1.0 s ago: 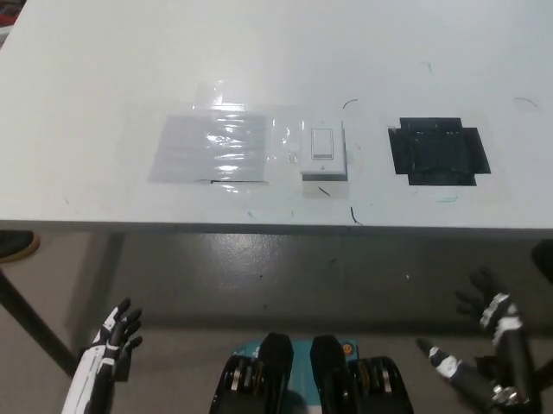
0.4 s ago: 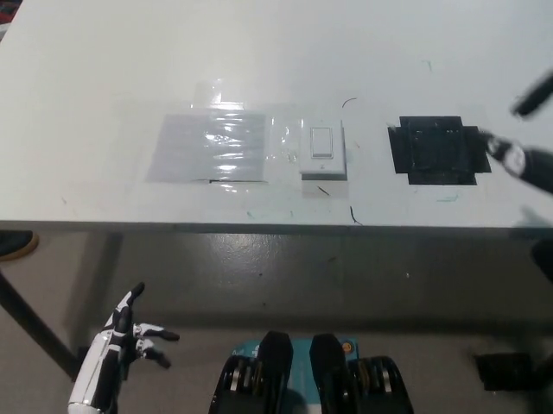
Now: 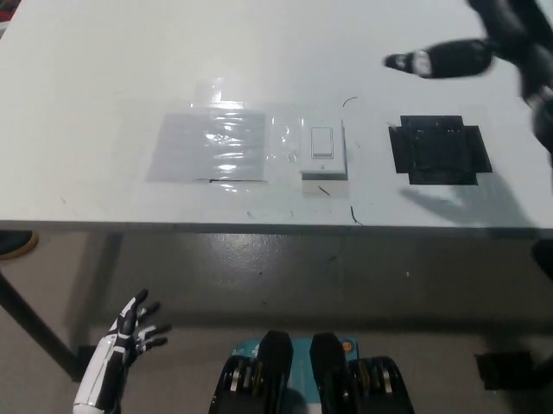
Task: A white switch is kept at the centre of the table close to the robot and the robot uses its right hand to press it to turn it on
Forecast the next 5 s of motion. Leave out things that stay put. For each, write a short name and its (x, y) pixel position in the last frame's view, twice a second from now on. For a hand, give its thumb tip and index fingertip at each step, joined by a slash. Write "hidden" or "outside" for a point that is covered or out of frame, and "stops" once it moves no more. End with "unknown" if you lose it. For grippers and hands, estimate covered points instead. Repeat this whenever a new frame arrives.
left robot hand: (132, 310)/(146, 291) (145, 315)/(159, 295) (153, 318)/(166, 298) (154, 318)/(166, 298) (157, 316)/(168, 296) (157, 315)/(167, 294) (157, 309)/(167, 288) (155, 308)/(166, 287) stops
right robot hand: (385, 61)/(432, 0) (327, 110)/(283, 15) (336, 138)/(296, 59) (345, 135)/(305, 57) (359, 160)/(317, 92) (380, 180)/(334, 118) (376, 190)/(339, 151) (366, 198)/(317, 140) (359, 206)/(309, 149) (358, 207)/(307, 152) (351, 210)/(302, 153)

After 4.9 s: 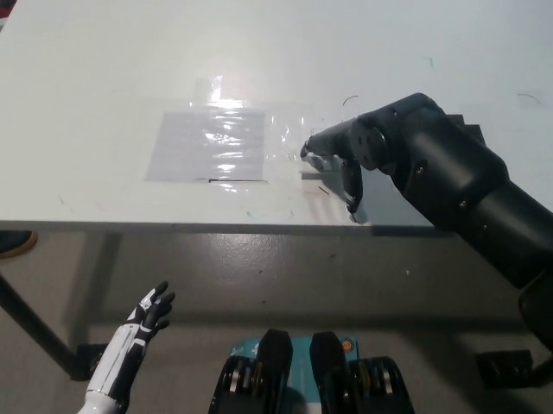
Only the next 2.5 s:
left robot hand: (155, 304)/(166, 283) (155, 304)/(166, 283) (154, 309)/(165, 287) (156, 313)/(166, 293) (156, 314)/(167, 295) (157, 307)/(168, 288)
right robot hand: (353, 212)/(302, 156) (345, 200)/(299, 142) outside (480, 76)/(497, 0) (521, 367)/(526, 259) (443, 349)/(446, 323)

